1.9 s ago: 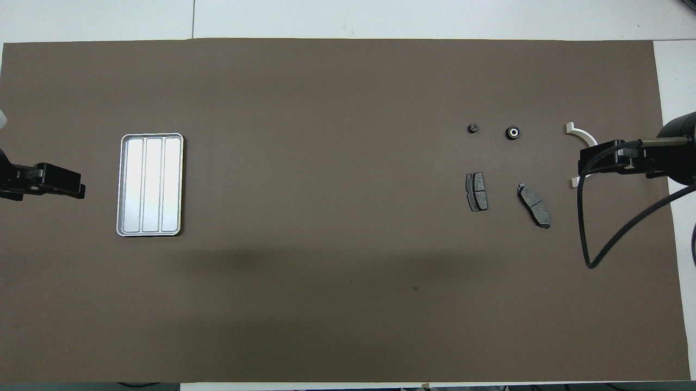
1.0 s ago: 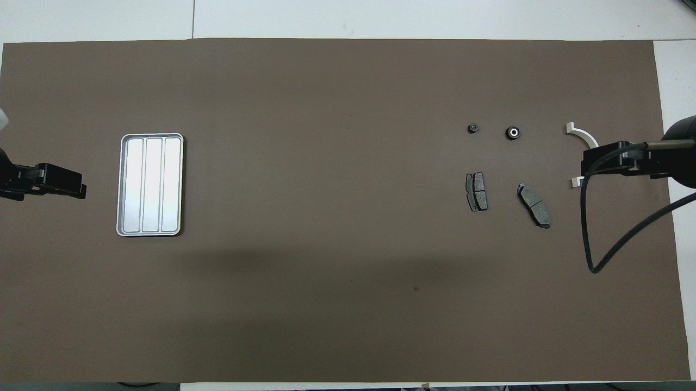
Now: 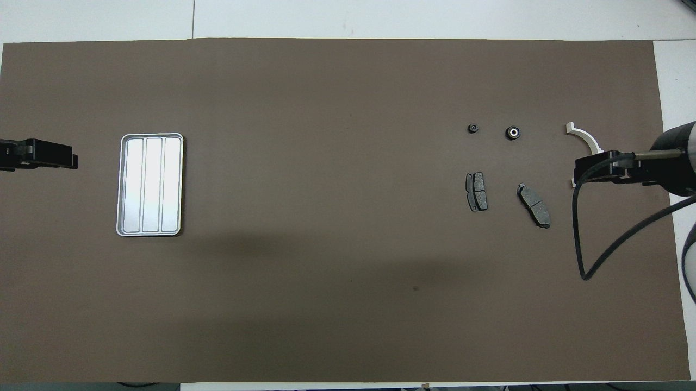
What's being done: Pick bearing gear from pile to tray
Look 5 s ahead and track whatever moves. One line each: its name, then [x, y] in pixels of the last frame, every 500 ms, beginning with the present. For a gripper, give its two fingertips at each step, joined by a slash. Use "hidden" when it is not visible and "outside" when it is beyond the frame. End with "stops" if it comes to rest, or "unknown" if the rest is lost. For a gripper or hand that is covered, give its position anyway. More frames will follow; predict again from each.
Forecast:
robot's left gripper: [70, 161]/[10, 164] [51, 98]/outside [30, 60]/outside [50, 85]/outside [64, 134]/[5, 139] [75, 175]/[18, 181] [89, 179]/[31, 183] [89, 187]/[31, 191] [89, 200]/[30, 204] stops
robot's right gripper: [644, 178]/[580, 176] [584, 161]/[534, 159] [534, 149]/[495, 142] [501, 139]/[464, 129] [493, 137]/[464, 127] [489, 136]/[464, 127] [482, 132]/[473, 129] [483, 132]/[474, 129] [498, 133]/[487, 130] [440, 153]/[429, 148] [359, 177]/[349, 171]

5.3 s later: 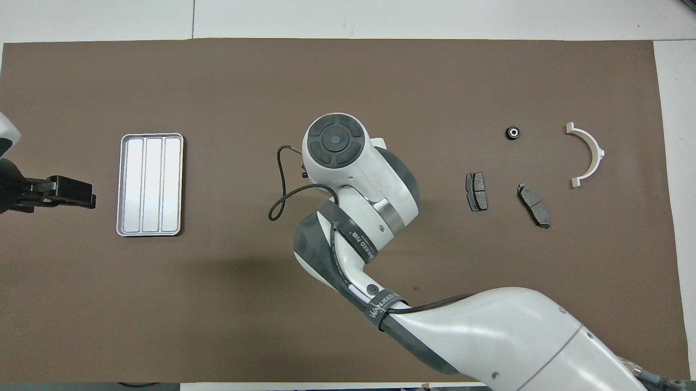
robot's left gripper: [88, 200]/[30, 205] [103, 196]/[48, 201] [105, 200]/[49, 205] [109, 201]/[55, 207] [140, 189]/[89, 200] [253, 167]/[210, 180] [309, 162]/[273, 177] [338, 173]/[303, 187] [335, 171]/[302, 185] [334, 176]/[302, 189] [330, 179]/[307, 188]
robot's right gripper: [339, 190]/[331, 184] [327, 190]/[319, 185] [322, 185]/[314, 180] [325, 186]/[316, 180] [337, 189]/[317, 175] [437, 144]/[402, 130] [524, 131]/[487, 123] [541, 142]/[503, 133] [533, 145]/[497, 138] [533, 140]/[500, 132] [530, 139]/[498, 132]

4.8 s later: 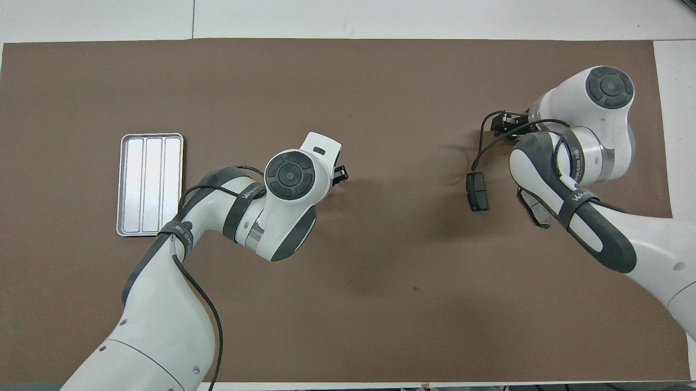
larger black bearing gear with silver centre: [512, 134] [512, 134] [512, 134] hidden hidden hidden hidden hidden hidden [327, 187] [327, 187]
robot's left gripper: [333, 178]/[304, 190] [323, 181]/[314, 185] [266, 157]/[256, 159] [127, 172]/[116, 172] [139, 200]/[129, 200] [147, 204]/[137, 205] [156, 206]/[146, 206] [163, 199]/[138, 199] [187, 165]/[155, 170] [209, 165]/[178, 170] [317, 183]/[286, 192]
robot's right gripper: [530, 139]/[498, 132] [522, 136]/[503, 132] [520, 135]/[506, 132] [526, 141]/[512, 138] [496, 142]/[478, 140] [405, 166]/[389, 159] [350, 184]/[337, 175] [333, 189]/[321, 181] [332, 191]/[321, 183] [359, 182]/[329, 160] [437, 138]/[396, 123]

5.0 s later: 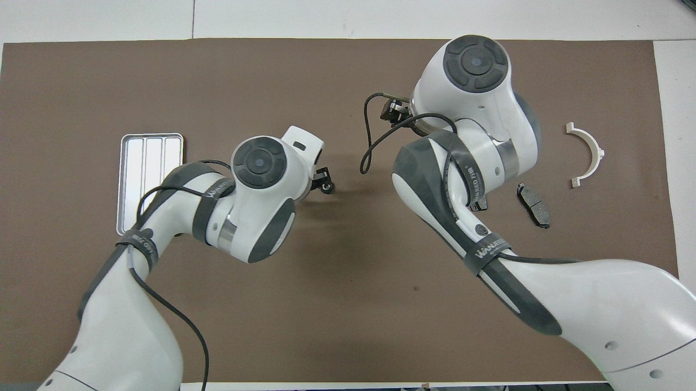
robot's left gripper: [316, 182]/[285, 192] [343, 192]/[313, 202] [336, 184]/[309, 193] [337, 186]/[311, 194] [332, 188]/[320, 192] [331, 187]/[319, 191] [307, 166]/[295, 170] [212, 142]/[199, 144] [155, 159]/[142, 159] [148, 173]/[135, 173] [152, 182]/[139, 182]
robot's right gripper: [436, 138]/[396, 123] [496, 118]/[453, 116] [508, 118]/[464, 115] [527, 108]/[484, 115] [572, 102]/[524, 116] [620, 136]/[562, 150] [629, 162]/[565, 167] [632, 175]/[567, 175] [631, 177]/[567, 176] [637, 169]/[573, 168] [641, 168]/[577, 167]

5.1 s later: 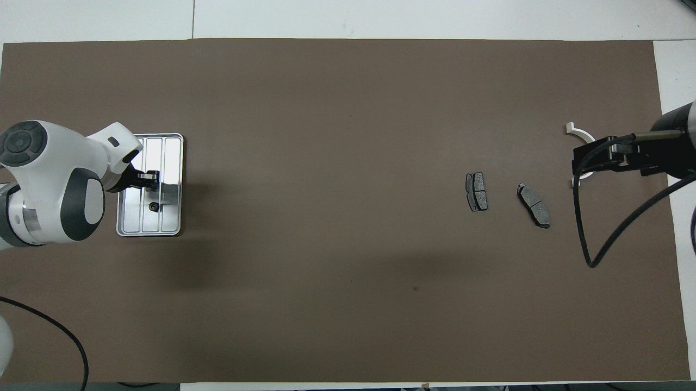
robot's left gripper: [152, 182]/[139, 182] [152, 182]/[140, 182] [158, 184]/[139, 184] [159, 170]/[123, 170] [113, 125]/[66, 131] [82, 134]/[30, 147] [81, 157]/[26, 167] [83, 167]/[28, 174] [109, 166]/[53, 169] stops

